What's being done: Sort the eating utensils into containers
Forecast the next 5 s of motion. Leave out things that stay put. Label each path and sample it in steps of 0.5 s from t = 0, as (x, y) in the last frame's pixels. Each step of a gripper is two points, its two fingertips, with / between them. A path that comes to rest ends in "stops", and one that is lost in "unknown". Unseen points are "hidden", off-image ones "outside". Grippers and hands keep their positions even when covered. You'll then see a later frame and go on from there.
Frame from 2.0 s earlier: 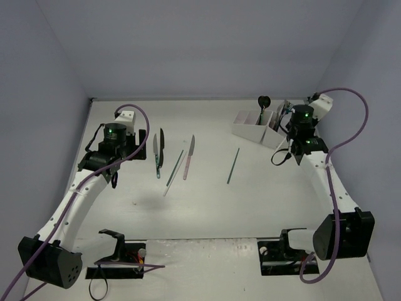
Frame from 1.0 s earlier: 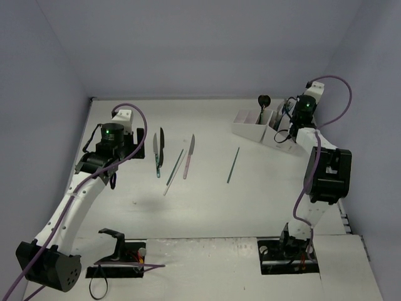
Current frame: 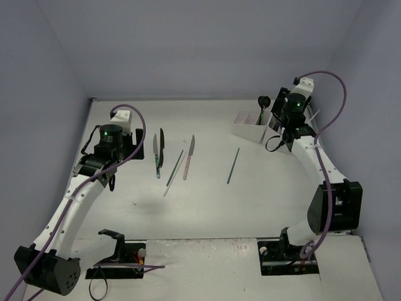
teal chopstick: (233, 166) (233, 166) (233, 166) (235, 164) (254, 136) hidden hidden hidden hidden (303, 128) (303, 128)
robot's left gripper: (119, 147)/(140, 147) (119, 147)/(141, 147) (119, 147)/(141, 148) (119, 147)/(141, 148) (119, 147)/(141, 148) (119, 147)/(141, 148) (120, 147)/(142, 148) (120, 147)/(142, 148) (121, 147)/(142, 148) (135, 152)/(155, 154) (159, 178)/(173, 182)
robot's right gripper: (281, 102)/(293, 106) (245, 142)/(256, 144) (232, 160)/(241, 161) (233, 160)/(235, 160) (260, 124)/(262, 124) (307, 96)/(309, 97) (310, 107)/(312, 108) (302, 119)/(304, 120) (295, 121)/(301, 123) (273, 110)/(284, 114) (261, 136)/(271, 139)

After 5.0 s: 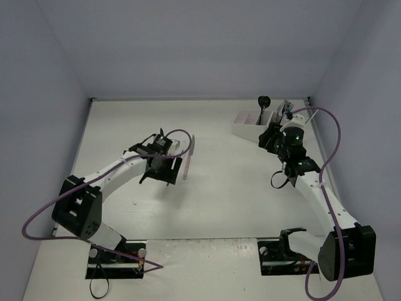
white chopstick: (175, 173) (175, 173) (176, 173) (180, 173) (200, 137) (209, 137) (211, 138) (273, 107) (305, 121) (304, 123) hidden
robot's left gripper: (159, 178)/(173, 182) (161, 190)/(173, 192) (171, 191)/(174, 192) (175, 190)/(177, 191) (189, 167)/(191, 168) (196, 168)/(198, 169) (191, 166)/(200, 170) (147, 148)/(173, 151) (121, 153)/(147, 152) stops
robot's right gripper: (261, 136)/(271, 139) (258, 142)/(269, 145) (258, 143)/(270, 147) (254, 144)/(265, 147) (222, 132)/(233, 133) (203, 135)/(212, 134) (208, 132)/(210, 132) (273, 104)/(275, 104) (314, 99)/(316, 100) (307, 107)/(309, 108) (295, 119)/(301, 121)

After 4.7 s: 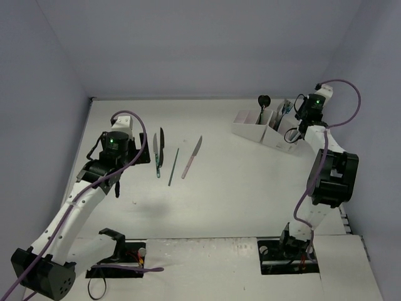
teal chopstick: (174, 168) (174, 168) (174, 168) (174, 168) (175, 168) (178, 168) (177, 168) (176, 168) (178, 161) (186, 139) (195, 138)
robot's left gripper: (120, 153)/(146, 151) (122, 153)/(148, 152) (136, 155)/(160, 154) (157, 169)/(179, 171) (167, 175)/(183, 177) (173, 175)/(180, 176) (171, 179)/(179, 180) (171, 182)/(177, 182) (168, 183)/(169, 183) (178, 160)/(180, 161) (192, 162)/(194, 163)
robot's right gripper: (302, 112)/(304, 113) (293, 116)/(303, 121) (294, 98)/(316, 109) (281, 111)/(301, 122) (275, 115)/(294, 125) (274, 115)/(293, 125) (272, 117)/(292, 126) (272, 118)/(292, 127) (267, 119)/(288, 127) (222, 128)/(240, 127) (199, 135)/(213, 132)

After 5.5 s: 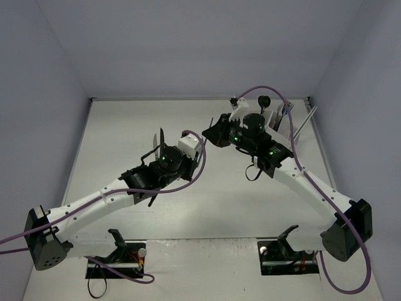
teal chopstick: (205, 140) (246, 122) (295, 120) (303, 125) (302, 126) (301, 126) (300, 126) (300, 126) (300, 126) (300, 126) hidden
pink-handled knife: (192, 160) (192, 160) (192, 160) (192, 160) (192, 160) (192, 160) (192, 160) (191, 159) (193, 153) (203, 147) (217, 134)
robot's left gripper: (195, 162)/(197, 164) (164, 153)/(188, 161) (117, 148)/(144, 146) (119, 156)/(144, 153) (125, 158)/(150, 156) (152, 168)/(173, 173) (167, 173)/(185, 179) (177, 170)/(185, 173) (181, 171)/(184, 172) (192, 161)/(195, 162) (198, 159)/(200, 161)
robot's right gripper: (203, 132)/(205, 132) (247, 111)/(248, 111) (309, 95)/(311, 96) (310, 113)/(312, 113) (295, 117)/(305, 121) (264, 107)/(282, 111) (236, 138)/(254, 140) (234, 142)/(253, 144) (229, 142)/(247, 143) (218, 129)/(234, 130) (209, 132)/(221, 133)

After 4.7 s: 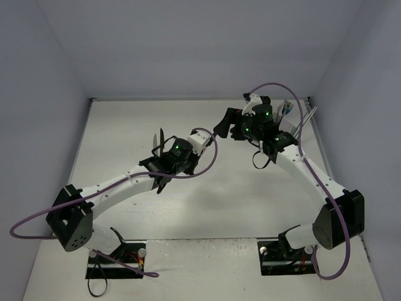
pink-handled knife: (208, 144) (222, 128) (237, 113) (247, 102) (247, 103) (243, 106) stops
teal-handled knife: (157, 156) (157, 156) (157, 156) (157, 156) (157, 156) (157, 156) (157, 156) (157, 156) (157, 155) (158, 148) (162, 130)
robot's left gripper: (195, 162)/(197, 163) (199, 160)/(201, 161) (193, 157)/(206, 165) (139, 143)/(163, 144) (120, 157)/(145, 156) (119, 158)/(144, 157) (124, 159)/(148, 157) (142, 169)/(160, 167) (152, 174)/(162, 173) (155, 171)/(157, 171) (155, 158)/(158, 158)
robot's right gripper: (214, 129)/(229, 130) (213, 132)/(218, 133) (216, 130)/(217, 130) (252, 85)/(254, 85) (248, 88)/(250, 89) (242, 100)/(247, 101) (241, 105)/(253, 106) (250, 100)/(266, 100) (248, 125)/(264, 125) (245, 129)/(261, 129) (209, 132)/(224, 129)

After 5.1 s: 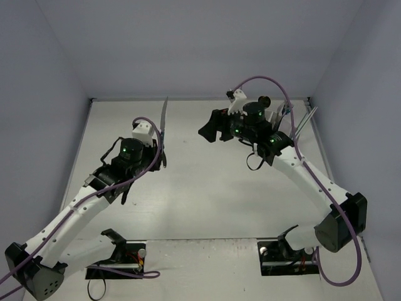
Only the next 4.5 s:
teal-handled knife: (162, 126) (181, 130) (183, 130) (220, 108) (244, 94) (242, 99) (239, 103) stops
robot's left gripper: (158, 155)/(161, 155) (173, 157)/(175, 158) (175, 157)/(179, 159) (140, 149)/(165, 152) (118, 162)/(143, 159) (122, 162)/(146, 160) (125, 163)/(149, 161) (138, 165)/(160, 160) (151, 151)/(164, 147) (156, 153)/(165, 151)
robot's right gripper: (199, 131)/(213, 127) (178, 123)/(190, 118) (180, 122)/(181, 122) (225, 92)/(226, 92) (245, 84)/(246, 84) (241, 98)/(242, 98) (238, 100)/(242, 100) (247, 96)/(262, 97) (253, 117)/(270, 118) (251, 120)/(268, 122)

